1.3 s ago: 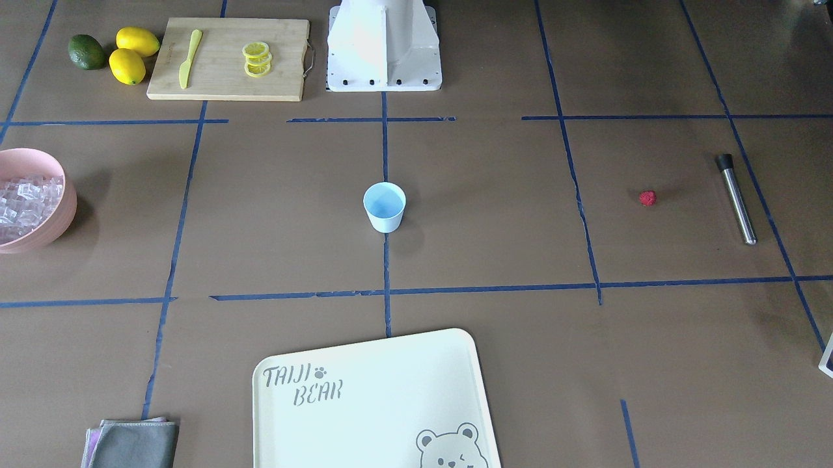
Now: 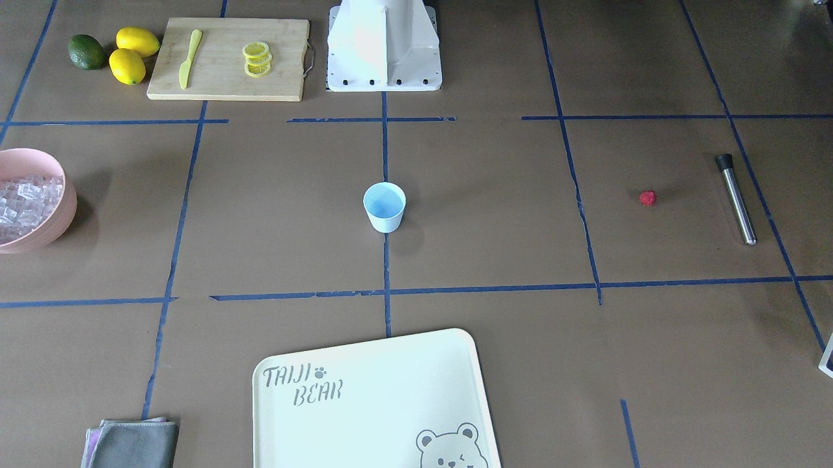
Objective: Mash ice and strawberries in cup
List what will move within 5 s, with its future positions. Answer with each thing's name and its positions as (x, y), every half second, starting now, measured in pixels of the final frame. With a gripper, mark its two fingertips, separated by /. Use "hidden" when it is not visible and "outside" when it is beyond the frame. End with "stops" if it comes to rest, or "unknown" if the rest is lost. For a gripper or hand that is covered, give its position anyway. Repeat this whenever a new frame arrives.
clear ice cube: (29, 191) (29, 191) (29, 191) (29, 191) (29, 191) (29, 191) (38, 190) (118, 182) (199, 173) (276, 165) hidden
robot's right gripper: outside outside outside (26, 190)/outside (57, 189)/(17, 183) (58, 191)/(22, 185) (53, 192)/(29, 187) (50, 185)/(40, 183) (137, 168)/(128, 168) (319, 168)/(310, 167) (384, 177)/(375, 177)

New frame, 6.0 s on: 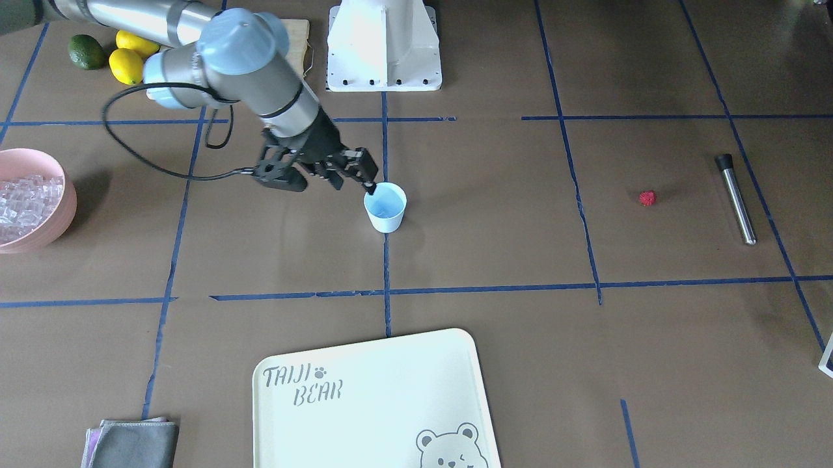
clear ice cube: (9, 195) (9, 195) (9, 195) (9, 195) (8, 195) (6, 196) (3, 197) (102, 189) (221, 178) (336, 168) (354, 183)
robot's right gripper: (362, 190)/(331, 185) (154, 199)/(119, 197) (34, 182)/outside (20, 187)/outside (29, 190)/outside (24, 194)/outside (7, 195)/outside (30, 170)/(18, 172) (172, 160)/(162, 161) (347, 163)/(338, 163) (395, 184)/(385, 183)

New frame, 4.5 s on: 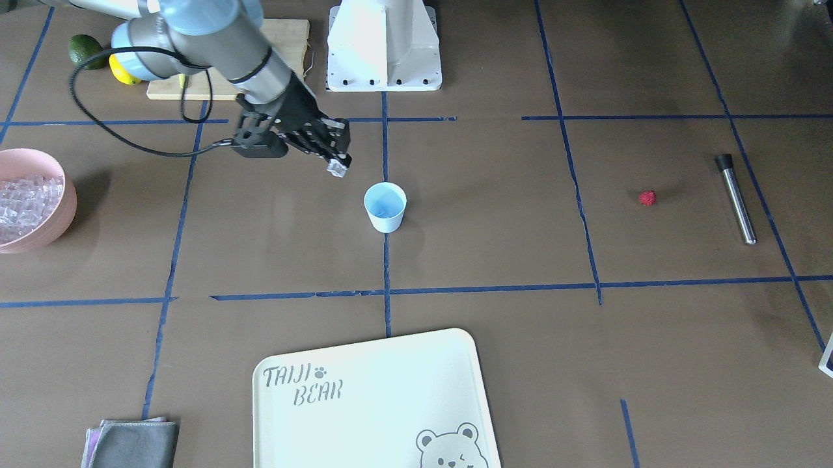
clear ice cube: (336, 168) (353, 182) (370, 196) (388, 211) stops
clear ice cube: (17, 214) (17, 214) (17, 214) (17, 214) (17, 214) (17, 214) (17, 214) (17, 214) (17, 214) (17, 214) (62, 205)
robot's right gripper: (343, 162)/(333, 161) (395, 184)/(385, 183) (397, 186)/(383, 185) (391, 186)/(366, 183) (234, 197)/(202, 193) (60, 189)/(11, 194) (23, 199)/outside (27, 208)/outside (39, 207)/outside (29, 211)/(11, 213) (33, 208)/(21, 210)

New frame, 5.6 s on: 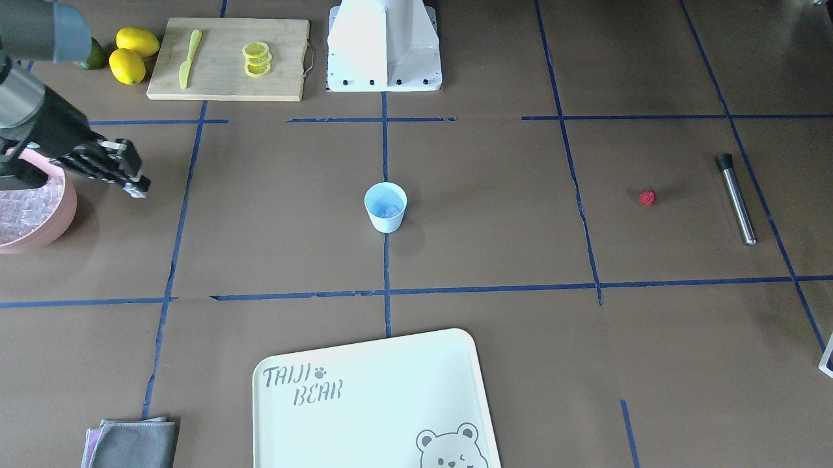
clear ice cube: (135, 190) (230, 194) (325, 199) (376, 204) (379, 208) stops
red strawberry: (647, 198) (647, 198) (647, 198) (647, 198) (647, 198) (647, 198) (647, 198) (647, 198) (647, 198) (647, 198) (610, 193)
robot's left gripper: outside outside outside outside outside outside/(798, 157) (731, 186)/(689, 181) (672, 198)/(631, 196) (667, 199)/(626, 198) (664, 200)/(626, 200) (647, 203)/(632, 203)
robot's right gripper: (148, 187)/(138, 188) (318, 188)/(308, 187) (379, 200)/(369, 198) (388, 196)/(377, 194) (396, 195)/(364, 189) (305, 196)/(264, 186) (140, 189)/(98, 186) (44, 186)/outside (38, 185)/outside stops

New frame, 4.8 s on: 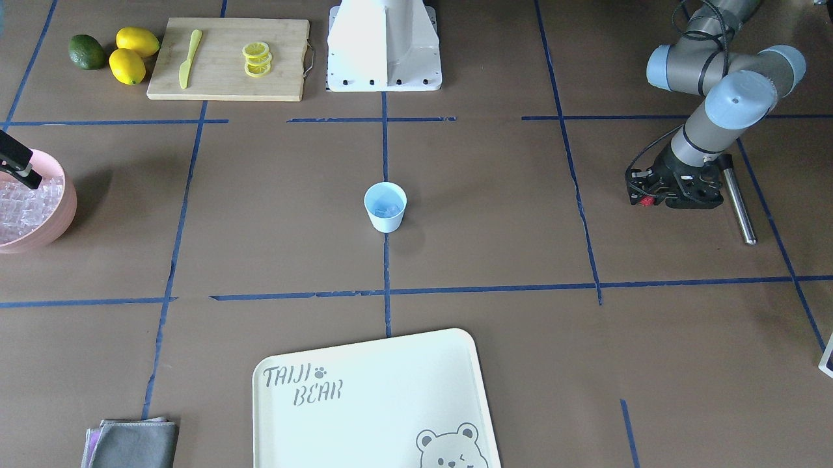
red strawberry: (647, 198) (570, 187) (494, 176) (425, 170) (391, 180) (388, 190) (384, 200) (381, 207) stops
robot's left gripper: (655, 202)/(629, 202) (635, 206)/(621, 205) (542, 193)/(528, 192) (420, 178)/(405, 177) (395, 187)/(380, 187) (401, 190)/(375, 189) (433, 203)/(401, 200) (585, 219)/(554, 213) (736, 216)/(705, 209) (763, 211)/(734, 209) (767, 209)/(738, 209)

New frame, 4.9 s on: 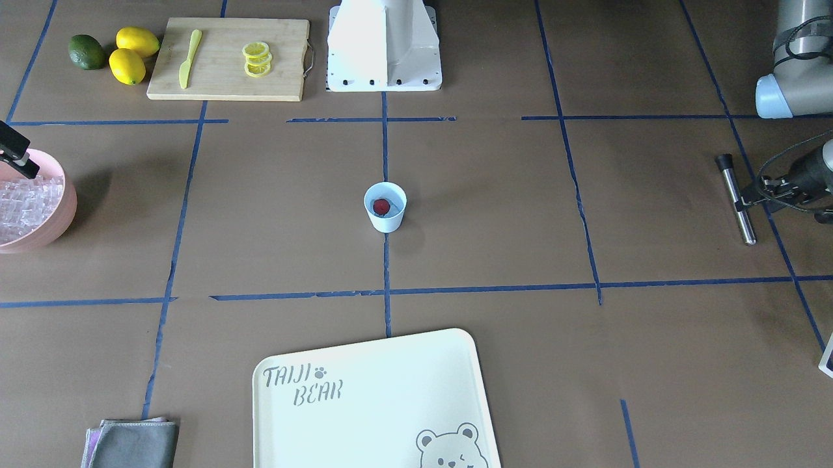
steel muddler with black tip: (737, 199) (737, 199) (737, 199) (736, 199) (734, 199) (731, 199) (691, 191) (593, 170) (495, 149) (427, 140) (379, 139)
robot's left gripper: (767, 209)/(738, 209) (767, 209)/(738, 209) (762, 207)/(731, 208) (755, 206)/(725, 207) (750, 206)/(723, 206) (739, 207)/(725, 207) (714, 205)/(703, 203) (628, 188)/(617, 182) (464, 157)/(451, 146) (396, 146)/(383, 132) (376, 153)/(363, 142)
robot's right gripper: (36, 175)/outside (35, 172)/outside (35, 169)/outside (35, 169)/outside (35, 170)/outside (35, 170)/outside (35, 170)/outside (35, 168)/outside (36, 163)/outside (34, 154)/outside (35, 154)/outside

